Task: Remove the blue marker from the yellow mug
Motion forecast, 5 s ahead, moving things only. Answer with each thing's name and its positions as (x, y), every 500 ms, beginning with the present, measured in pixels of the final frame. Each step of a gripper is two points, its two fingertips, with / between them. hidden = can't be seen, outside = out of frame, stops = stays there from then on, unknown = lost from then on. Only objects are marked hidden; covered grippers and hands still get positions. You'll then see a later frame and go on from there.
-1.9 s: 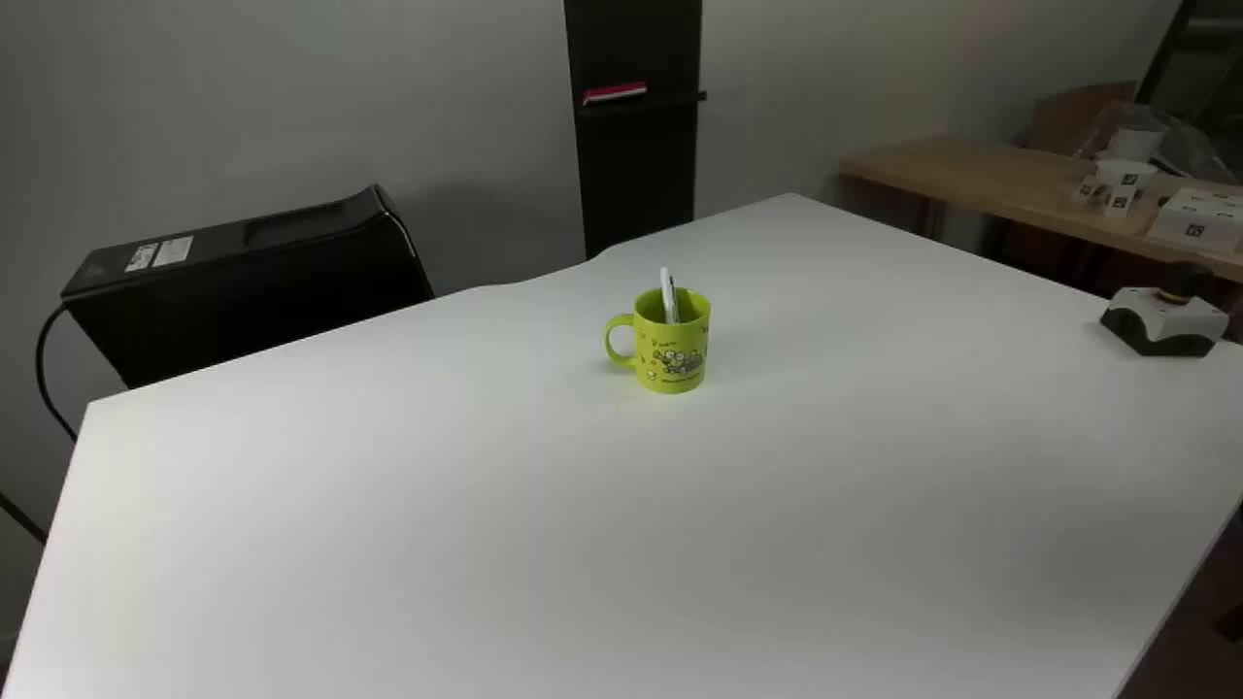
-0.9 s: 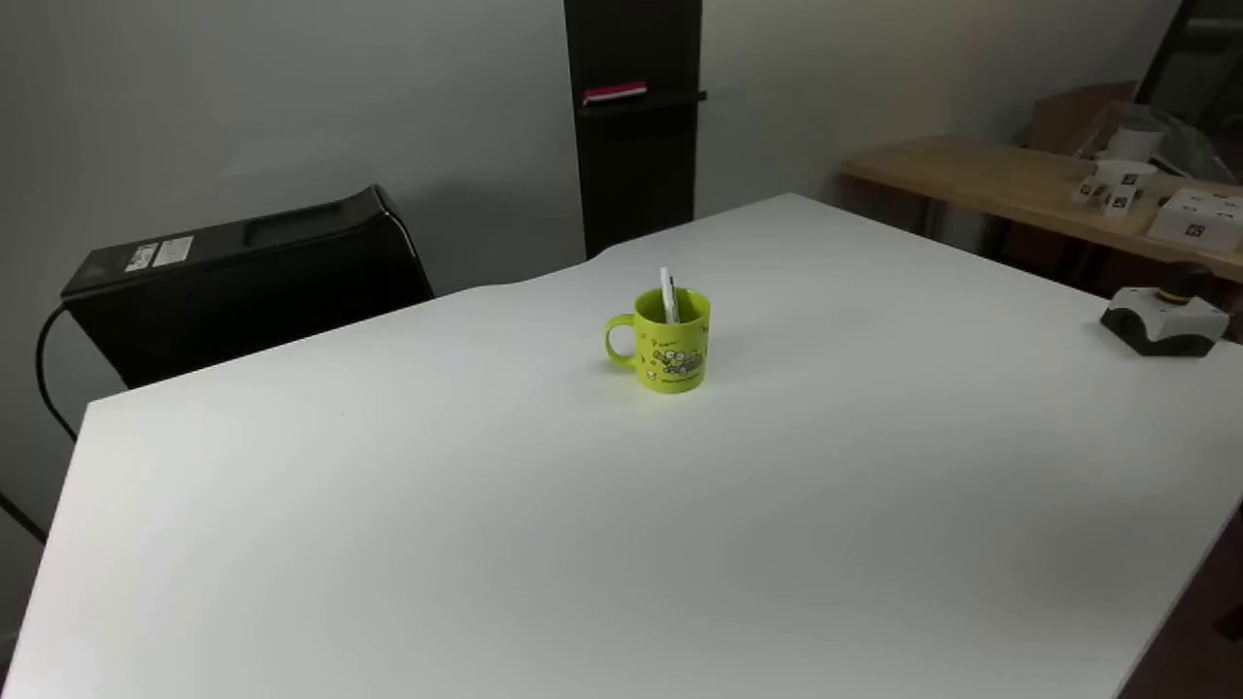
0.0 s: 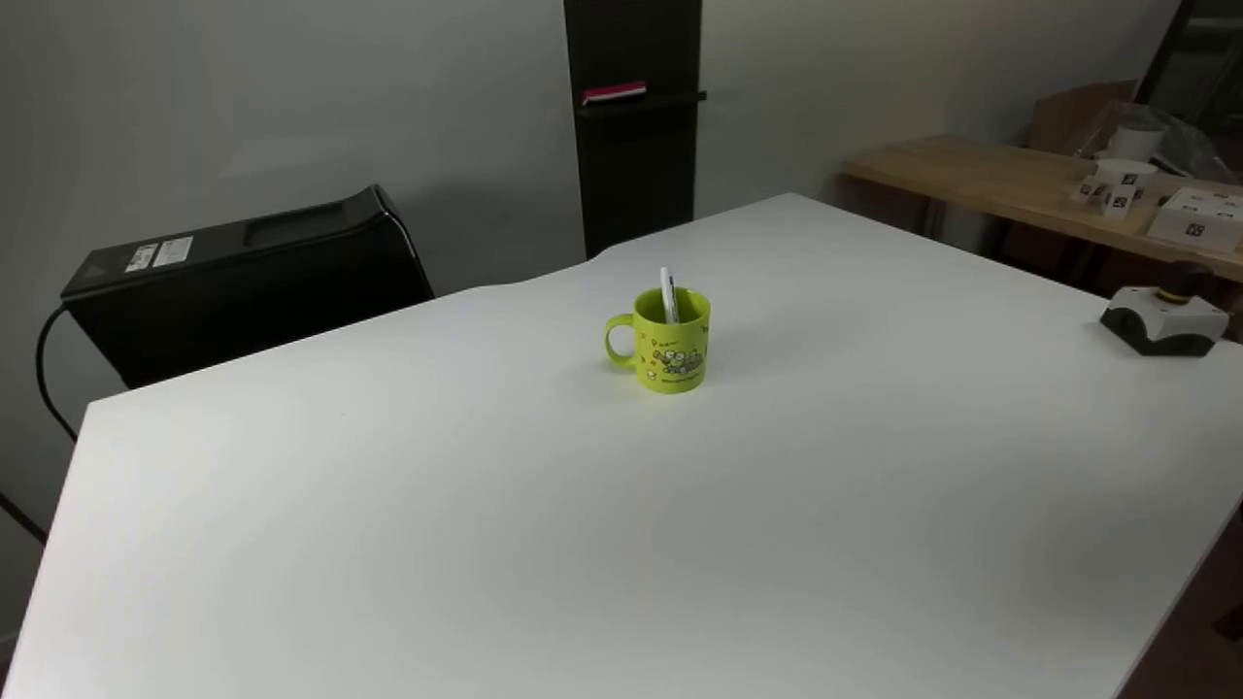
gripper: outside (826, 45)/(758, 69) (804, 75)/(738, 100) (804, 75)/(738, 100) (801, 125)/(738, 152) (777, 198)/(714, 221) (767, 247)/(707, 268) (736, 236)/(678, 255) (705, 257)/(648, 276) stops

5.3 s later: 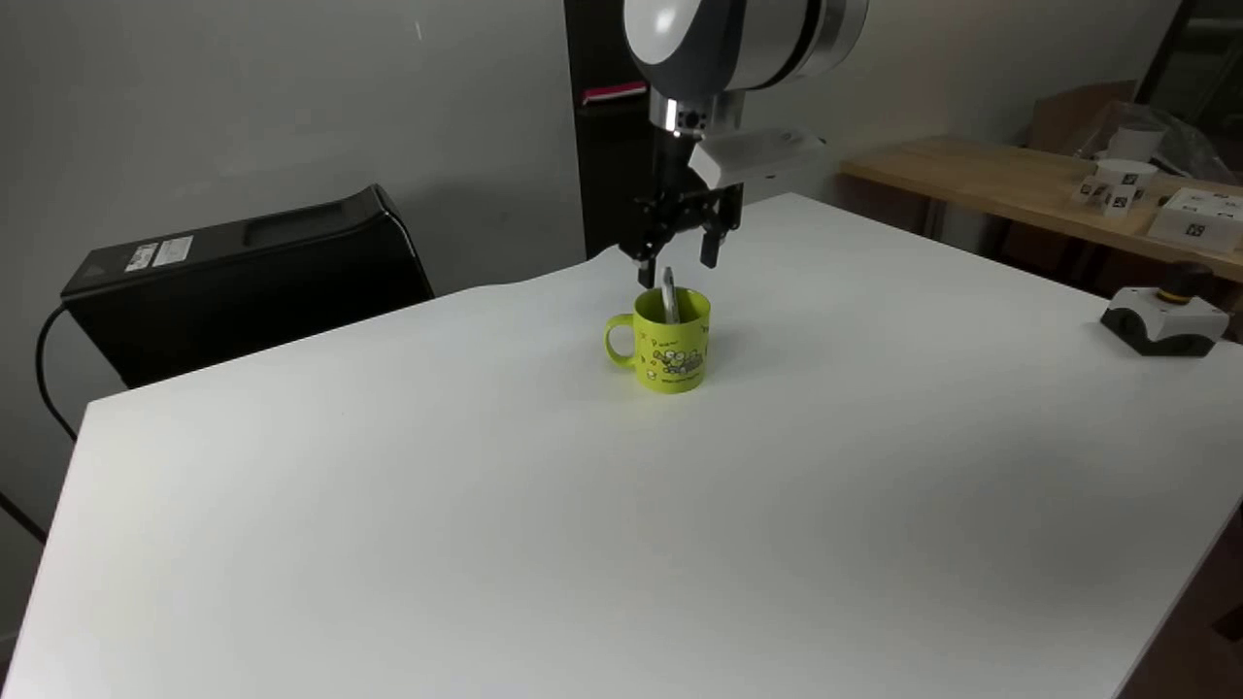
white marker with blue cap: (672, 318) (672, 318) (681, 318) (678, 297) (669, 268) (646, 213) (621, 154) (621, 222) (631, 336) (641, 451) (668, 537)
gripper: (705, 266)/(648, 286) (699, 282)/(663, 295) (691, 292)/(675, 299) (684, 282)/(671, 287) (668, 243)/(658, 248) (661, 206)/(650, 210) (638, 103)/(626, 106) (541, 150)/(526, 152) (579, 285)/(564, 288) (617, 402)/(603, 406) (647, 485)/(634, 492)

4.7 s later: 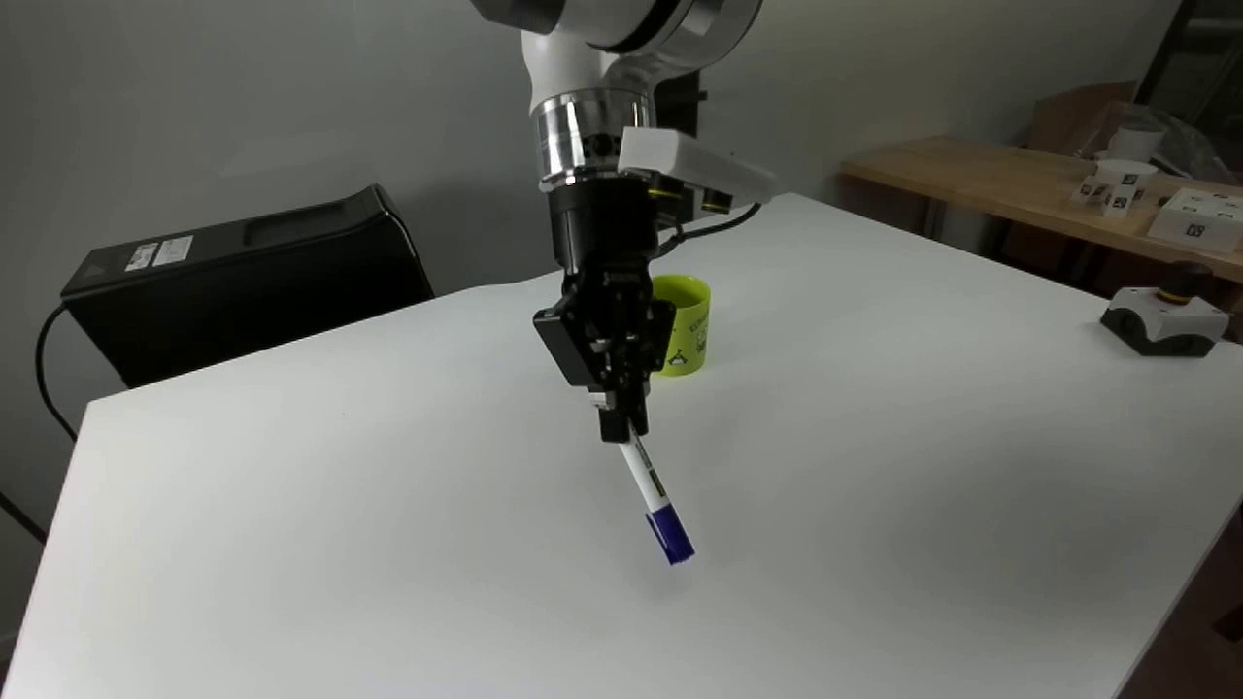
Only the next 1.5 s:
white marker with blue cap: (649, 491) (677, 554) (689, 532) (675, 522)
gripper: (630, 435)/(617, 441) (654, 502)/(641, 509) (676, 496)/(642, 515) (668, 422)/(607, 453)

